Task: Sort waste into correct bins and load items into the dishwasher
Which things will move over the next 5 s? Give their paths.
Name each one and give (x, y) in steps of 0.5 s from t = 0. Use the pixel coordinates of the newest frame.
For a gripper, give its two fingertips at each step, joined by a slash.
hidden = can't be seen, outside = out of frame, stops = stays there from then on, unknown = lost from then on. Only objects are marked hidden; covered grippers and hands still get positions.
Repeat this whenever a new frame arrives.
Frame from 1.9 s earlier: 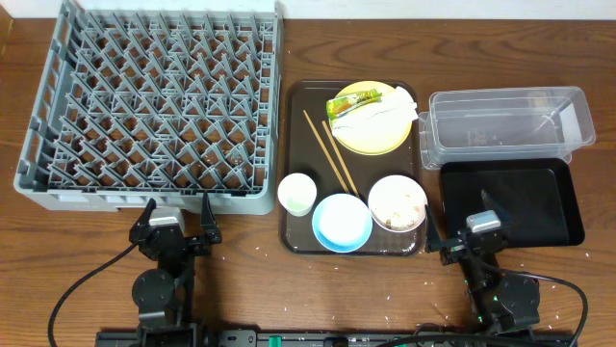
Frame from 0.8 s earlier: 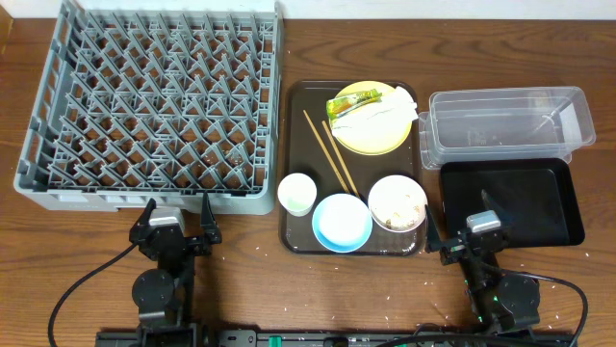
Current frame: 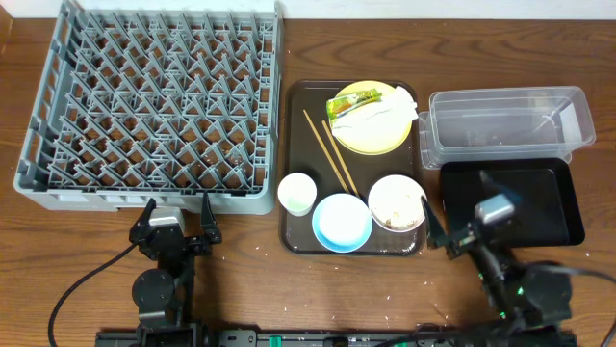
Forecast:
green snack wrapper: (353, 101) (353, 101) (353, 101) (353, 101) (351, 109) (382, 109) (434, 101) (469, 120) (486, 126) stops
white paper napkin: (377, 113) (377, 113) (377, 113) (377, 113) (372, 116) (396, 116) (443, 111) (478, 131) (490, 136) stops
robot's right gripper: (423, 196)/(478, 172) (397, 132)/(444, 104) (356, 77)/(395, 62) (357, 89)/(390, 104) (353, 105)/(381, 122) (364, 117)/(364, 117) (427, 80)/(427, 80) (500, 111)/(511, 126) (445, 91)/(477, 108) (357, 162)/(388, 160) (368, 199)/(373, 199)

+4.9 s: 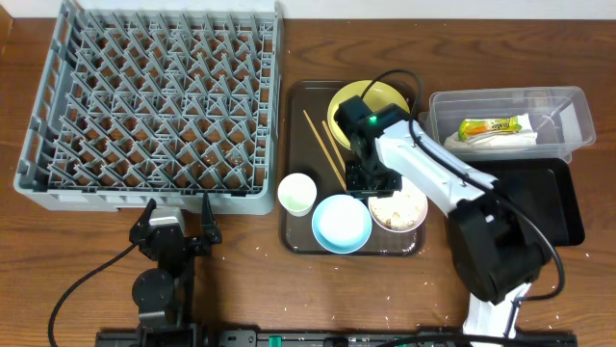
pale pink bowl: (398, 203) (399, 197) (446, 181) (470, 195) (496, 190) (509, 176) (515, 176) (516, 174) (479, 148) (409, 170) (392, 179)
rice and food scraps: (398, 206) (399, 200) (447, 184) (472, 205) (490, 218) (497, 218) stops
robot's right gripper: (363, 196)/(377, 196) (373, 201)/(373, 201) (418, 170)/(418, 170) (460, 192)/(460, 192) (500, 185)/(500, 185) (517, 172)/(517, 172) (535, 167)/(535, 167) (532, 171)/(532, 171) (470, 144)/(470, 144) (377, 178)/(377, 178) (370, 194)/(380, 190)

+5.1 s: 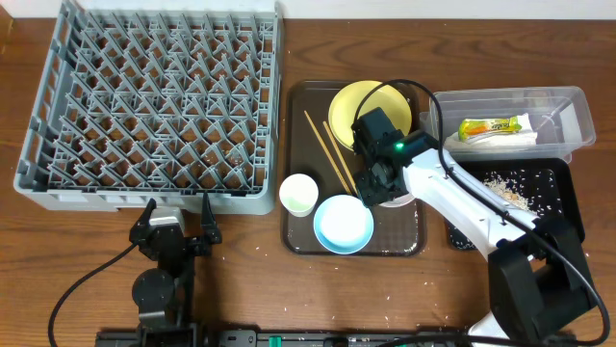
white cup: (298, 195) (298, 195) (298, 195) (299, 192) (318, 174) (340, 144) (357, 114) (354, 93) (339, 89) (295, 127) (281, 142)
robot's left gripper: (155, 202)/(205, 199) (155, 202)/(205, 199) (155, 202)/(205, 199) (155, 202)/(205, 199) (155, 202)/(205, 199) (162, 197)/(213, 199) (186, 159)/(236, 175) (251, 104)/(267, 119) (272, 148)/(268, 131) (273, 152)/(269, 137) (287, 158)/(283, 147)
robot's right gripper: (366, 195)/(384, 189) (337, 149)/(363, 141) (311, 175)/(337, 169) (307, 190)/(322, 186) (326, 182)/(326, 182) (375, 125)/(375, 125) (375, 115)/(375, 115) (382, 90)/(382, 90) (345, 82)/(345, 82) (293, 122)/(293, 122) (281, 135)/(281, 135)

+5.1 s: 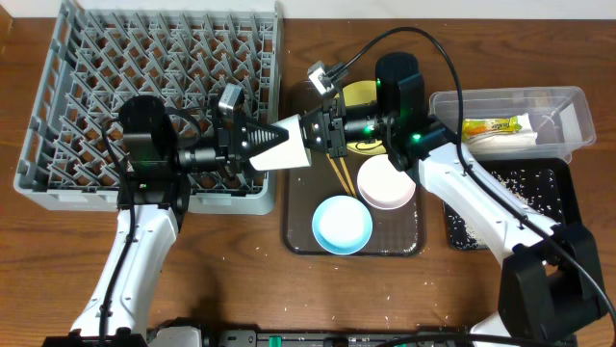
white cup: (280, 144) (283, 144) (278, 131) (257, 148) (239, 170) (243, 177) (243, 177) (243, 175) hidden hidden (244, 175)
light blue bowl: (343, 225) (343, 225) (343, 225) (343, 225) (343, 225) (343, 225) (343, 225) (341, 219) (330, 191) (320, 163) (234, 64)
robot's left gripper: (287, 158)/(284, 148) (287, 158)/(285, 151) (279, 135)/(282, 126) (222, 139)/(244, 124) (226, 170)/(253, 161) (227, 182)/(262, 171) (255, 151)/(295, 152) (312, 201)/(343, 219) (327, 216)/(328, 216) (320, 172)/(321, 173) (207, 73)/(209, 73)
robot's right gripper: (280, 136)/(280, 136) (287, 135)/(290, 125) (339, 114)/(359, 112) (347, 137)/(382, 135) (352, 144)/(389, 141) (352, 144)/(389, 141) (355, 141)/(392, 137) (390, 128)/(432, 125) stops

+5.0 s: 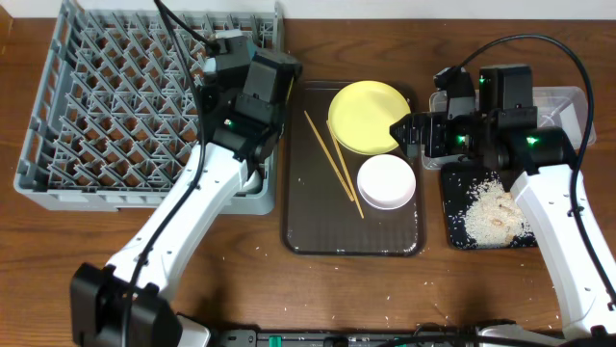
pale pink bowl: (386, 181) (386, 181) (386, 181) (386, 181) (386, 181) (386, 181) (386, 181) (389, 175) (346, 121) (226, 6) (221, 27)
light blue bowl: (234, 64) (211, 96) (239, 110) (246, 121) (248, 125) (248, 125) (248, 125) (248, 125) (248, 125) hidden hidden
robot's left gripper: (207, 73)/(209, 73) (198, 98)/(199, 98) (220, 119)/(226, 120) (243, 117)/(277, 121) (302, 142)/(333, 139) (338, 160)/(368, 158) (361, 172)/(382, 170) (375, 177)/(376, 176) (327, 100)/(329, 100) (190, 9)/(192, 8) (199, 35)/(201, 34)
robot's right gripper: (393, 129)/(435, 124) (392, 129)/(435, 124) (393, 129)/(435, 124) (393, 129)/(435, 124) (393, 129)/(435, 124) (484, 109)/(537, 127) (505, 106)/(560, 129) stops

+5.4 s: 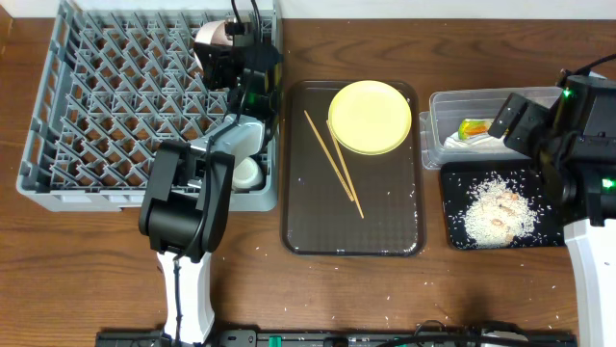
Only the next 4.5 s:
pale pink bowl: (217, 43) (237, 52) (244, 81) hidden (244, 80) stops
robot's left gripper: (192, 44)/(194, 44) (215, 60)/(225, 62) (236, 54)/(258, 61) (266, 53)/(308, 65) (320, 76)/(363, 88) (325, 84)/(362, 91) (325, 97)/(354, 99) (330, 98)/(352, 93) (341, 100)/(343, 100) (331, 100)/(332, 100)

